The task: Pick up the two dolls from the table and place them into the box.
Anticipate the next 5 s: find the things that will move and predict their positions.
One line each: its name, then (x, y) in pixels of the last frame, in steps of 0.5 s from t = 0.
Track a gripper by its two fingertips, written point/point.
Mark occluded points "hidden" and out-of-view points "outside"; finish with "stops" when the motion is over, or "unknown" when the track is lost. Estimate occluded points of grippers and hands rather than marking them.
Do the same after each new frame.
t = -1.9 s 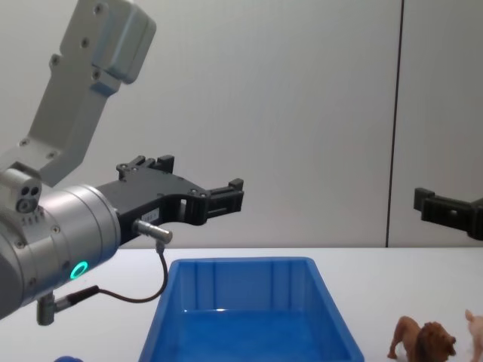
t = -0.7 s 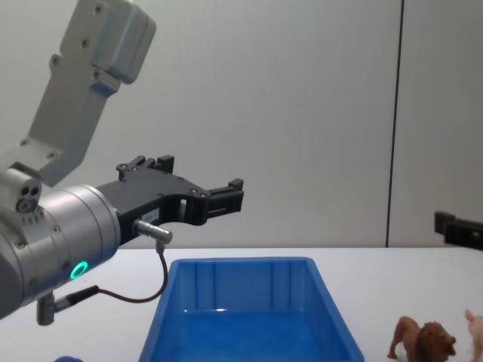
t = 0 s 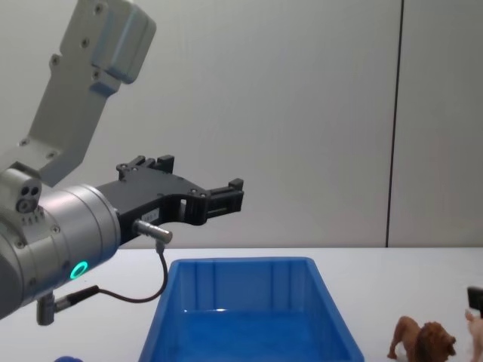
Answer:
pink toy pig: (481, 338) (481, 338) (481, 338) (481, 303) (480, 268) (426, 208) (334, 204) (290, 257) (246, 310) (220, 342) (220, 342)
right gripper: (471, 297)/(481, 286) (477, 336)/(481, 324) (481, 357)/(481, 347) (481, 322)/(481, 314) (481, 287)/(481, 281) (420, 224)/(453, 216) (328, 216)/(359, 209) (335, 228)/(376, 219) (342, 240)/(392, 229) (359, 267)/(414, 254) (389, 317)/(445, 303)

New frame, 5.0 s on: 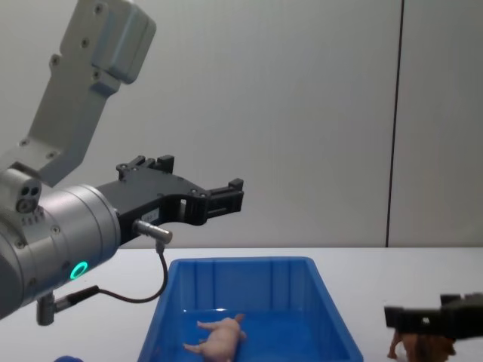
brown toy lion: (423, 345) (422, 329) (421, 314) (397, 273) (334, 237) (275, 296) (248, 359) stops
left gripper: (168, 163)/(237, 187) (168, 163)/(237, 187) (168, 163)/(237, 187) (168, 163)/(237, 187) (168, 163)/(237, 187) (168, 163)/(237, 187) (168, 163)/(237, 187) (165, 164)/(234, 188) (134, 179)/(206, 203) (73, 228)/(150, 250) (40, 283)/(116, 301)
right gripper: (389, 317)/(445, 303) (395, 315)/(443, 303) (400, 313)/(440, 303) (380, 280)/(413, 272) (319, 232)/(351, 224) (275, 241)/(315, 231) (291, 250)/(343, 237) (343, 244)/(395, 231) (369, 241)/(422, 228) (377, 240)/(429, 227) (379, 240)/(431, 226)

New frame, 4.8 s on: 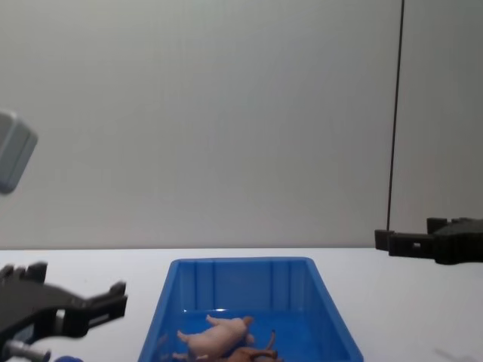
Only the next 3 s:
blue toy figure: (69, 360) (69, 360) (70, 360) (72, 351) (104, 287) (201, 281) (286, 341)
left gripper: (40, 270)/(119, 290) (41, 303)/(111, 316) (41, 336)/(102, 342) (44, 350)/(97, 352) (80, 283)/(130, 292) (153, 217)/(207, 234) (193, 192)/(260, 215)

